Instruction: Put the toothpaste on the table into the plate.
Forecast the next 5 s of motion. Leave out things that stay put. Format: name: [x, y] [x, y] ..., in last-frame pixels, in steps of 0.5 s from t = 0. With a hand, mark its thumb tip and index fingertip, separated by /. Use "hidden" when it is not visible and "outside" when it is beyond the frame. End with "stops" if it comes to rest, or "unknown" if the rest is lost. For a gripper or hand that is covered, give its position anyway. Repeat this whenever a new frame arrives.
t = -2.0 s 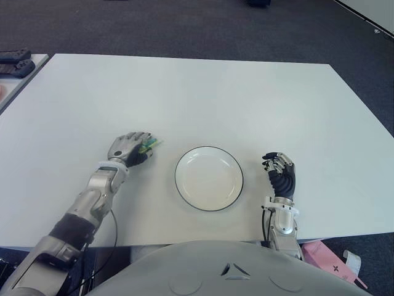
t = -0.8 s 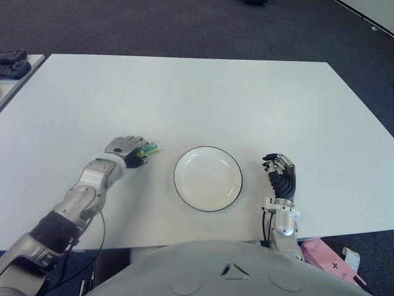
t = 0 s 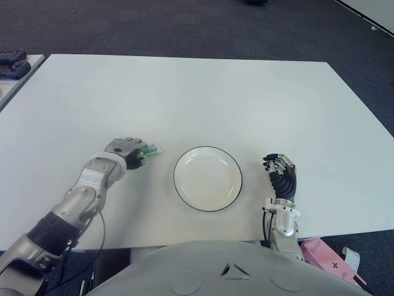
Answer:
green toothpaste tube: [133, 154] [129, 155] [127, 157] [127, 158] [127, 158] [128, 152] [133, 138] [148, 133] [169, 140] [191, 146] [196, 156]
left robot hand: [144, 160]/[147, 147] [140, 158]/[144, 148] [138, 157]/[142, 148] [137, 157]/[142, 148] [138, 157]/[142, 148] [137, 149]/[141, 140] [141, 134]/[145, 124] [156, 130]/[161, 120] [179, 138]/[186, 129] [202, 146]/[210, 138] [207, 159]/[217, 151]

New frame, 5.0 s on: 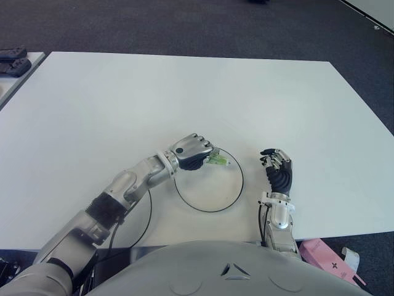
green toothpaste tube: [196, 157] [197, 165] [199, 170] [204, 174] [203, 176] stops
left robot hand: [207, 160]/[217, 152] [208, 168]/[217, 161] [207, 173]/[219, 164] [209, 181]/[222, 156] [211, 187]/[222, 151] [208, 174]/[209, 137] [198, 154]/[190, 120] [184, 144]/[174, 124] [178, 143]/[167, 129] [176, 144]/[166, 132] [171, 143]/[166, 136]
right robot hand: [264, 160]/[260, 153] [264, 160]/[260, 153] [263, 161]/[260, 154] [264, 161]/[260, 154] [264, 161]/[260, 154] [264, 161]/[260, 154] [264, 161]/[260, 153] [263, 159]/[258, 151] [262, 158]/[258, 150] [261, 156]/[256, 149] [259, 154]/[255, 147]

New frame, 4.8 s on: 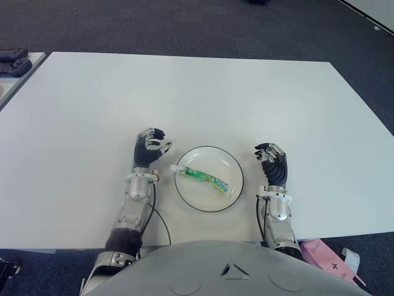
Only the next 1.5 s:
left robot hand: [171, 143]/[165, 135] [172, 144]/[167, 136] [161, 143]/[166, 139] [159, 145]/[164, 141]

